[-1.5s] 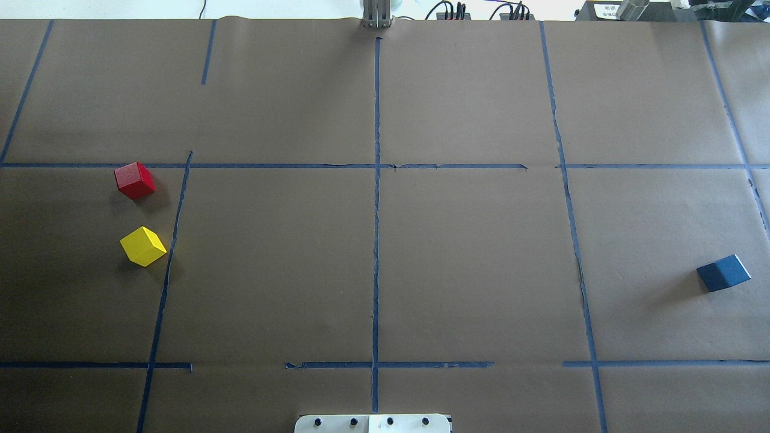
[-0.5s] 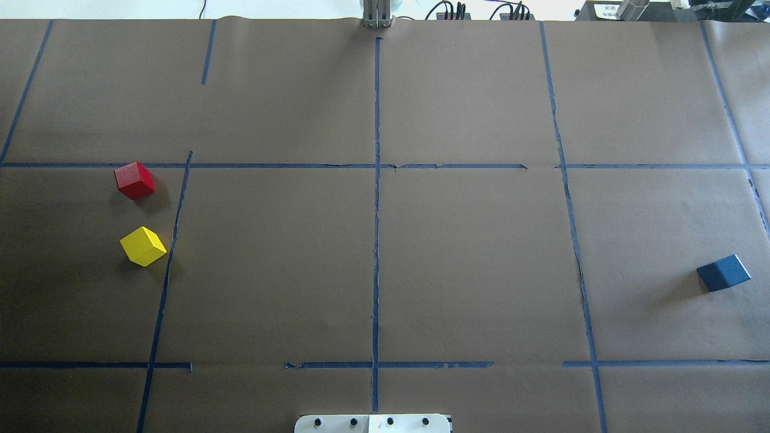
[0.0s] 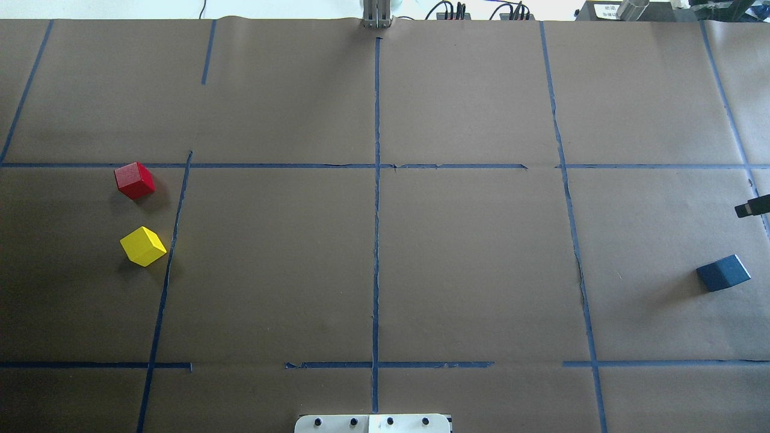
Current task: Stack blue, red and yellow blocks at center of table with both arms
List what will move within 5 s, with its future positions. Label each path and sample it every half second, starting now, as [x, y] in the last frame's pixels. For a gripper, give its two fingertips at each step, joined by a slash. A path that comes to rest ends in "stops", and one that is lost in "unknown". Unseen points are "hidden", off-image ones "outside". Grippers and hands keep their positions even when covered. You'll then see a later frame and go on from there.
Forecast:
blue block: [723, 273] [723, 273] [723, 273] [722, 273] [714, 266] [645, 234] [542, 188] [409, 181] [366, 198] [367, 209] [367, 213]
robot's right gripper: [743, 217]/outside [730, 250]/[769, 241] [716, 268]/[755, 256] [709, 287]/[747, 274] [702, 284]/[724, 275] [658, 248]/[682, 243] [531, 191]/[557, 189] [396, 179]/[423, 181] [352, 196]/[379, 198] [357, 210]/[383, 211] [348, 212]/[391, 214]

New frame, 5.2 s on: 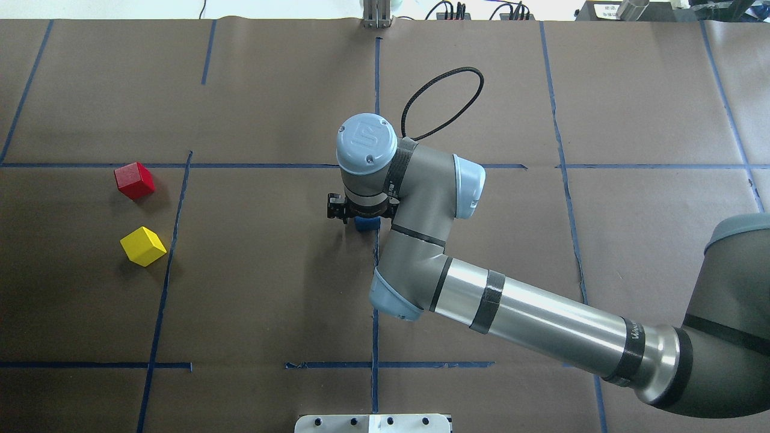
robot's left gripper: outside outside outside outside outside outside outside/[25, 187] [63, 199]/[106, 207] [103, 205]/[146, 212] [100, 202]/[146, 193] [111, 190]/[155, 178]
robot's right gripper: [346, 206]/[390, 207] [375, 143]/[421, 146] [497, 93]/[541, 93] [663, 107]/[704, 96] outside outside stops

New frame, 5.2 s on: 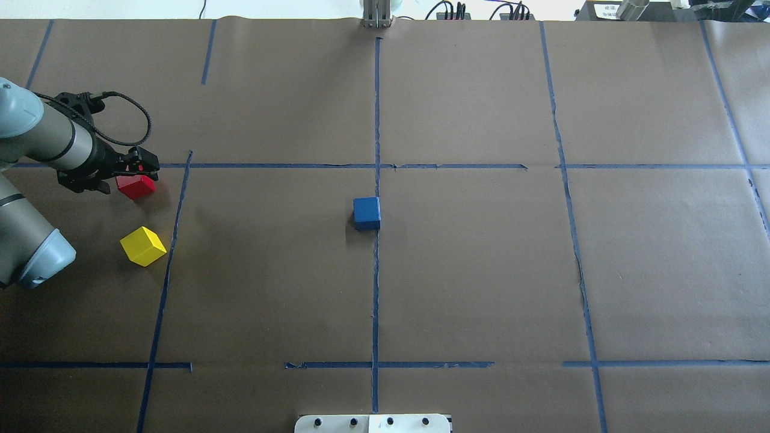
red block: [135, 180] [135, 180] [135, 180] [135, 168] [161, 142] [283, 149] [334, 173] [356, 198] [360, 202] [363, 202] [367, 203]
robot's left gripper: [110, 190]/[154, 178] [112, 189]/[155, 177] [119, 184]/[148, 176] [124, 169]/[151, 163] [181, 133]/[209, 129] [271, 147]/[300, 145] [324, 175]/[353, 173] [342, 198]/[370, 196] [346, 203]/[373, 201] [350, 202]/[377, 199] [353, 203]/[381, 201]

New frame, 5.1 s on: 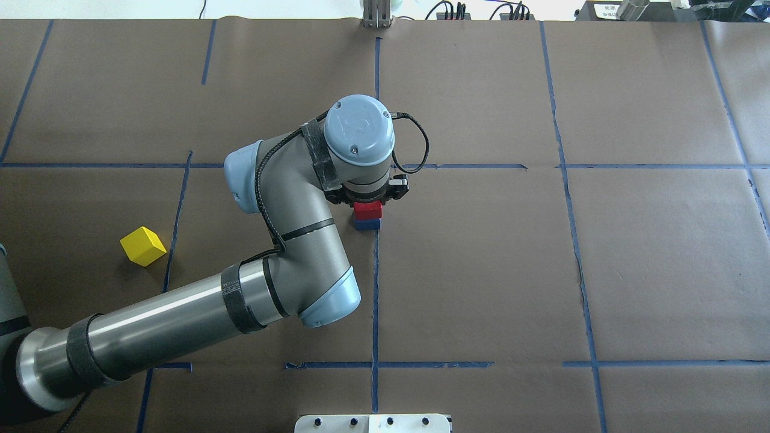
robot's left gripper: [354, 203]/[381, 201] [354, 205]/[381, 203] [352, 205]/[383, 203] [342, 193]/[388, 189] [279, 175]/[329, 174] [163, 175]/[213, 186] [97, 210]/[150, 214] [91, 231]/[141, 217] [117, 240]/[162, 224] [125, 251]/[169, 237] [135, 256]/[165, 246]

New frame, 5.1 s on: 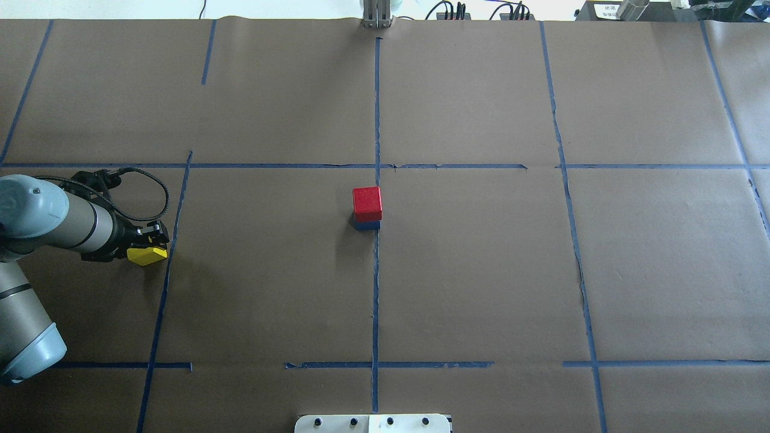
yellow block: [146, 248] [197, 238] [248, 229] [341, 199] [369, 189] stops
robot's left gripper: [136, 255]/[165, 246] [161, 247]/[187, 239] [255, 228]/[283, 223] [331, 203]/[360, 198] [357, 193]/[386, 189] [353, 194]/[382, 190] stops

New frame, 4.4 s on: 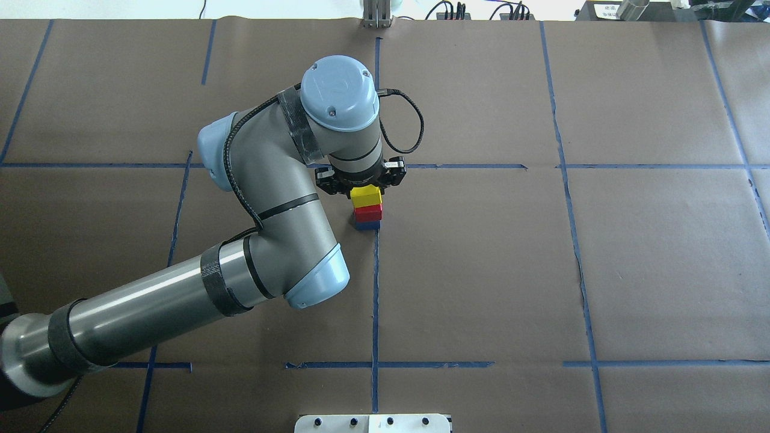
robot's left gripper: [352, 195]/[380, 191] [350, 195]/[380, 191] [346, 193]/[385, 188] [327, 176]/[377, 171] [217, 148]/[269, 153] [38, 133]/[89, 148] outside outside outside stops

